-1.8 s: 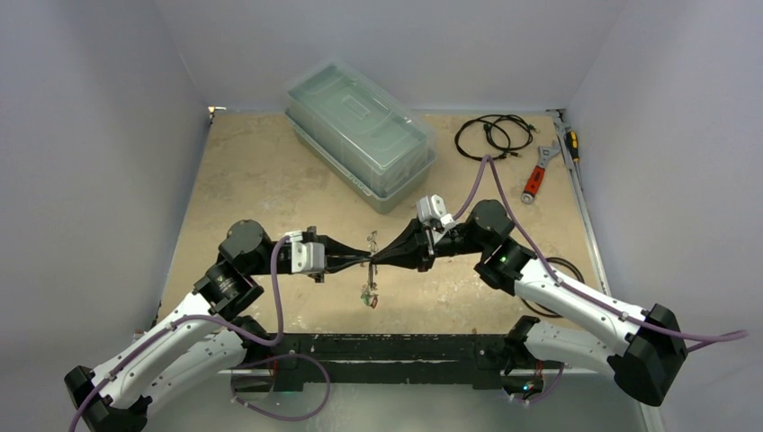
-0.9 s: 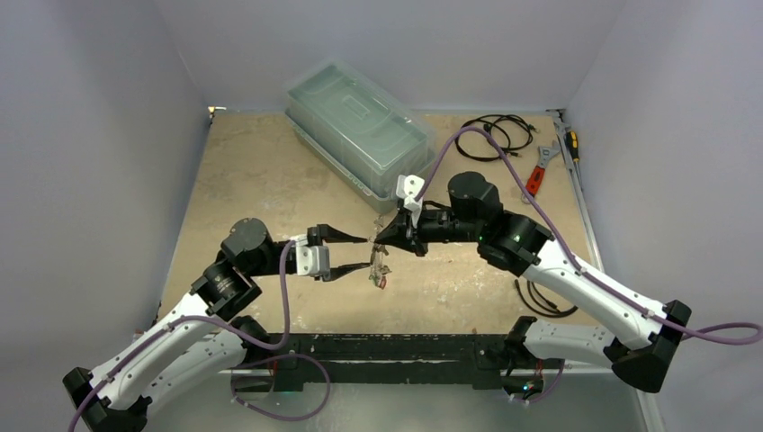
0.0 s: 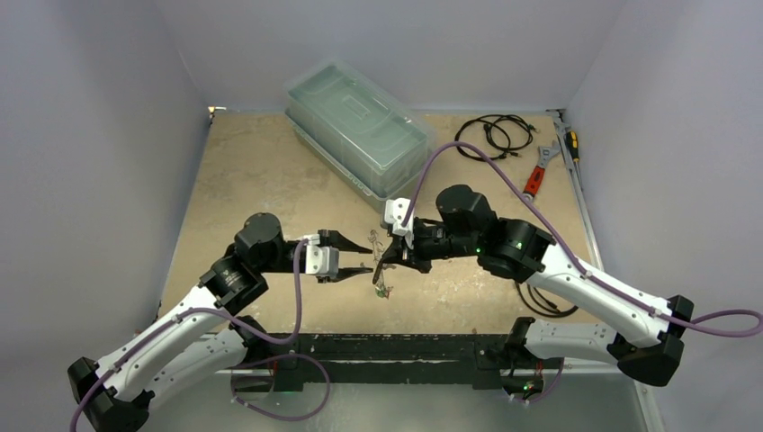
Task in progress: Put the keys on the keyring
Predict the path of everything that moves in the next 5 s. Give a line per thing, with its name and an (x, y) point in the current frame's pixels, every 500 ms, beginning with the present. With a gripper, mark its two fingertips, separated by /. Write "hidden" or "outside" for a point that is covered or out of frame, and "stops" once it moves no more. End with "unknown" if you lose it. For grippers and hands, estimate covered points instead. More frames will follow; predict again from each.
robot's left gripper: (373, 253)/(373, 269) (377, 258)/(376, 266) (379, 261)/(379, 268) (378, 262)/(378, 265) (370, 253)/(371, 255) (370, 254)/(370, 256) (369, 253)/(369, 255) stops
robot's right gripper: (381, 257)/(381, 257) (378, 264)/(378, 264) (379, 267)/(379, 267) (379, 270)/(379, 264) (383, 269)/(386, 242) (375, 261)/(376, 249) (374, 254)/(374, 254) (375, 252)/(375, 252) (375, 259)/(378, 241) (372, 259)/(374, 243) (368, 254)/(369, 246)

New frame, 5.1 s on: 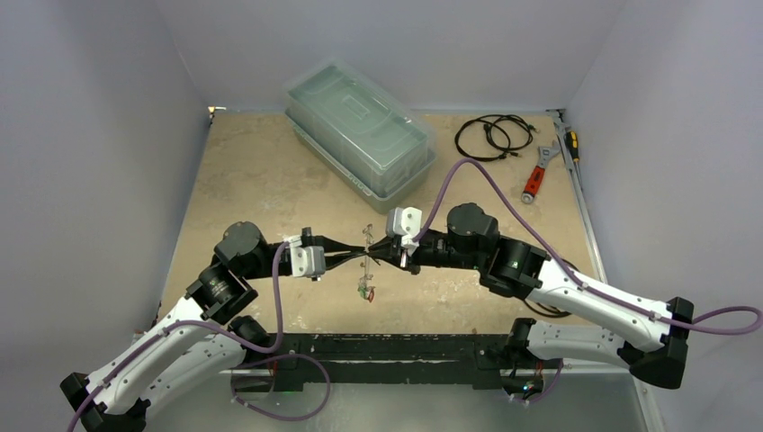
robot's left gripper: (366, 249)/(366, 251) (366, 246)/(366, 253) (370, 244)/(371, 262) (376, 253)/(376, 266) (377, 256)/(377, 264) (377, 259)/(377, 261) (370, 254)/(370, 256) stops
robot's right gripper: (367, 252)/(368, 248) (368, 250)/(368, 250) (375, 256)/(375, 256) (376, 260)/(376, 260) (377, 260)/(377, 260) (378, 260)/(378, 260) (384, 258)/(391, 232) (379, 263)/(382, 243) (375, 263)/(376, 254) stops

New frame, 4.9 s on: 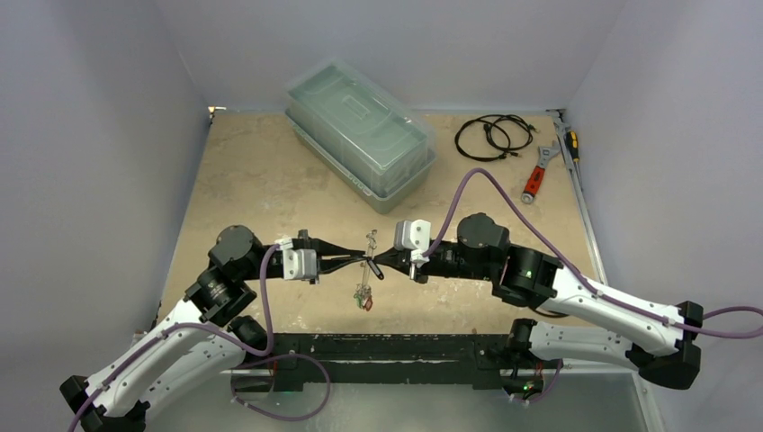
robot's right gripper: (374, 258)/(374, 258) (375, 267)/(378, 248) (381, 256)/(384, 239) (373, 256)/(376, 243) (369, 256)/(370, 249) (369, 252)/(369, 252) (373, 256)/(373, 256) (375, 262)/(375, 262) (376, 264)/(376, 264) (374, 266)/(377, 255) (383, 266)/(387, 248)

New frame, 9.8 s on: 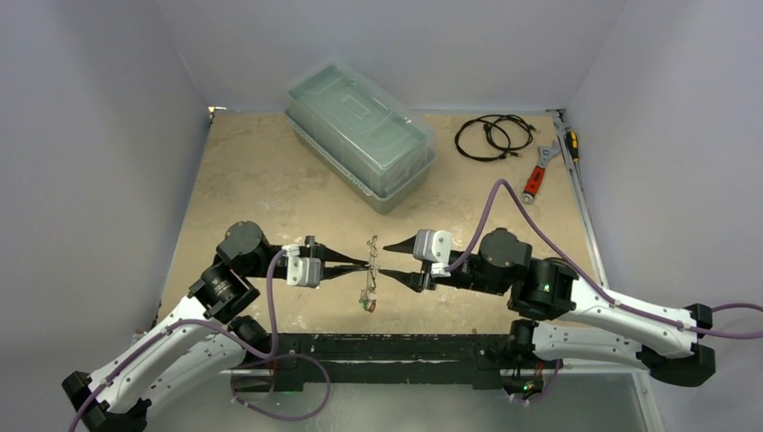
robot's right gripper: (378, 269)/(382, 248) (373, 269)/(373, 266) (373, 267)/(373, 267) (373, 271)/(374, 262) stops

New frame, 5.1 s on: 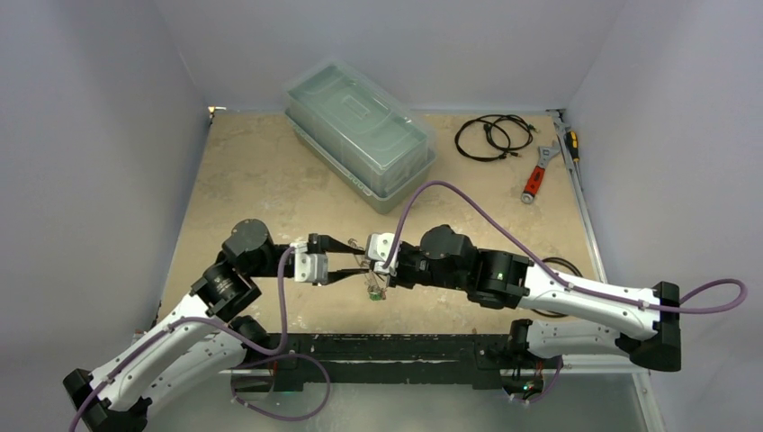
metal keyring holder with tagged keys: (368, 271) (373, 274) (372, 279) (368, 284) (364, 290) (362, 292) (354, 288) (357, 287) stops
robot's left gripper: (369, 254)/(369, 268) (374, 257)/(373, 269) (373, 260)/(373, 267) (373, 263)/(372, 265) (365, 272)/(365, 274) (363, 283)/(363, 286) (364, 282)/(364, 284) (365, 278)/(364, 281) stops
robot's right gripper: (370, 263)/(370, 263) (373, 263)/(373, 263) (373, 265)/(373, 265) (373, 265)/(373, 265) (396, 260)/(404, 239) (371, 291)/(372, 270) (363, 295)/(363, 274) (362, 301)/(361, 280) (361, 297)/(360, 286) (367, 299)/(366, 284) (371, 290)/(371, 283)

